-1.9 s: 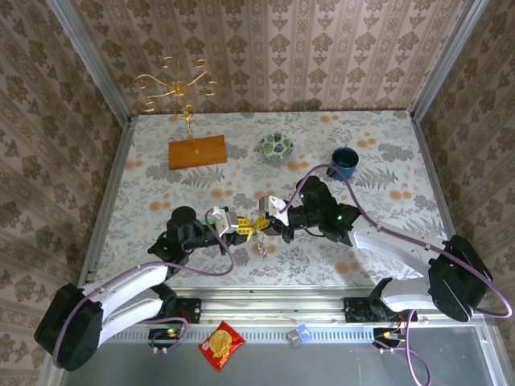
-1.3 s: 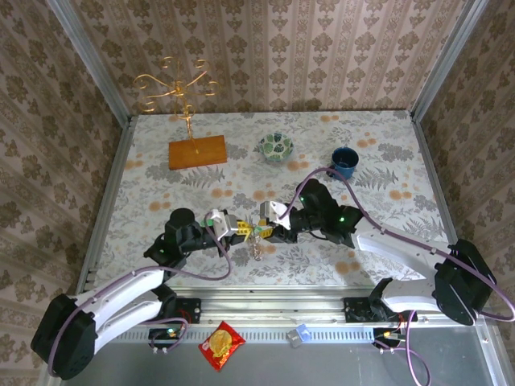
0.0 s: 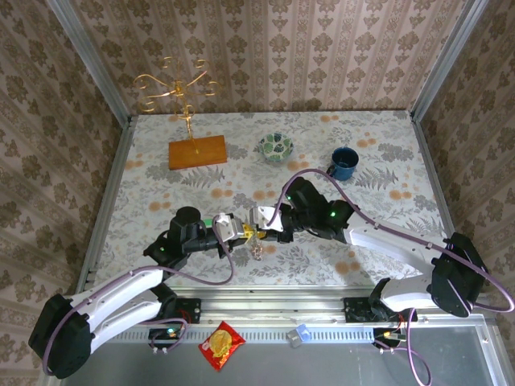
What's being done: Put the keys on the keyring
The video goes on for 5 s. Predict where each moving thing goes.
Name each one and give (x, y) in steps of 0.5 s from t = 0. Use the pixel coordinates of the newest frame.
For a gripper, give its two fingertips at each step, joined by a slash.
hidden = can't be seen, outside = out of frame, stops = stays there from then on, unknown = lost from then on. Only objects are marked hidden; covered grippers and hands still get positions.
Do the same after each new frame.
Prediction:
metal keyring holder with yellow handle: (255, 240) (256, 240) (257, 239) (257, 240) (257, 239) (257, 239) (257, 239) (254, 235) (227, 213) (179, 202) (160, 200)
robot's left gripper: (253, 231)/(253, 232) (253, 230)/(254, 234) (254, 232)/(254, 232) (254, 231)/(254, 232) (254, 232)/(254, 232) (254, 233)/(254, 233) (254, 231)/(255, 233) (251, 226)/(251, 226) (221, 202)/(221, 202) (163, 192)/(163, 192) (151, 193)/(152, 193)
robot's right gripper: (257, 233)/(256, 227) (257, 232)/(257, 232) (257, 234)/(257, 228) (261, 233)/(260, 226) (259, 235)/(259, 228) (258, 232)/(258, 231) (257, 233)/(257, 233) (263, 227)/(264, 217) (265, 220)/(270, 212) (222, 230)/(227, 223) (205, 224)/(211, 216)

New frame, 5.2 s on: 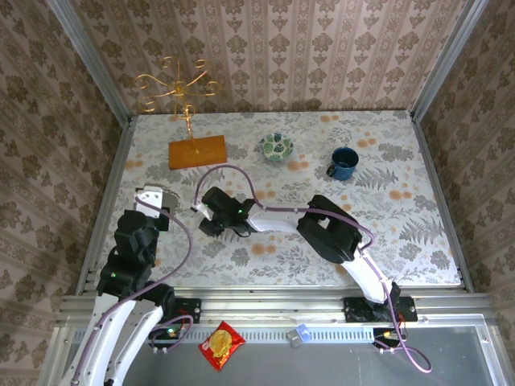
metal keyring holder with yellow handle: (161, 200) (162, 203) (173, 205) (193, 207) (204, 208) (212, 211) (215, 211) (219, 213) stops
robot's left gripper: (151, 194)/(151, 194) (150, 196)/(150, 196) (159, 196)/(160, 196) (187, 196)/(187, 196) (201, 196)/(201, 196) (208, 197)/(208, 198) (210, 198)/(211, 199) (213, 199)/(214, 199) stops
robot's right gripper: (204, 225)/(209, 217) (207, 224)/(210, 219) (237, 230)/(239, 227) (275, 241)/(278, 237) (285, 226)/(293, 227) (280, 233)/(287, 236) (281, 237)/(286, 240) (282, 237)/(285, 239) (283, 237)/(283, 238) (282, 235)/(282, 235) (278, 232)/(282, 234)

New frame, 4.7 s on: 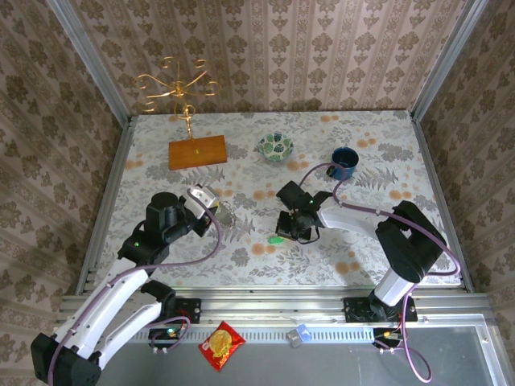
metal keyring holder with yellow handle: (222, 215) (222, 214) (222, 214) (222, 214) (222, 215) (223, 215) (225, 215) (234, 221) (243, 232) (247, 232) (251, 232)
key with green tag: (278, 240) (278, 239) (278, 239) (278, 239) (278, 239) (279, 239) (281, 229) (281, 216) (272, 218) (259, 226) (247, 233)
robot's left gripper: (216, 201)/(216, 201) (216, 201)/(216, 201) (216, 201)/(217, 201) (216, 201)/(216, 201) (216, 200)/(216, 200) (216, 200)/(216, 200) (217, 200)/(217, 200) (231, 207)/(231, 207) (244, 226)/(244, 226) (247, 227)/(247, 228) (249, 223)/(249, 223)
robot's right gripper: (283, 235)/(283, 235) (281, 233)/(288, 235) (280, 231)/(289, 233) (280, 234)/(288, 235) (283, 236)/(288, 237) (286, 238)/(286, 238) (284, 225)/(284, 225) (277, 206)/(278, 206) (271, 215)/(271, 215) (265, 222)/(265, 222) (260, 222)/(260, 221)

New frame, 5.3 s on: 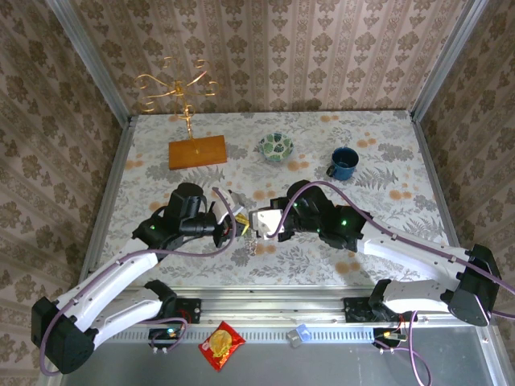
key with green tag: (245, 232) (245, 232) (246, 233) (245, 232) (247, 230) (248, 229) (253, 230) (250, 239) (258, 236) (253, 237) (261, 235)
robot's right gripper: (257, 217)/(257, 217) (254, 218)/(254, 218) (253, 218)/(253, 218) (252, 219)/(252, 219) (252, 220)/(252, 220) (254, 223)/(254, 223) (260, 228)/(258, 220) (265, 223)/(265, 217) (259, 229)/(259, 224) stops

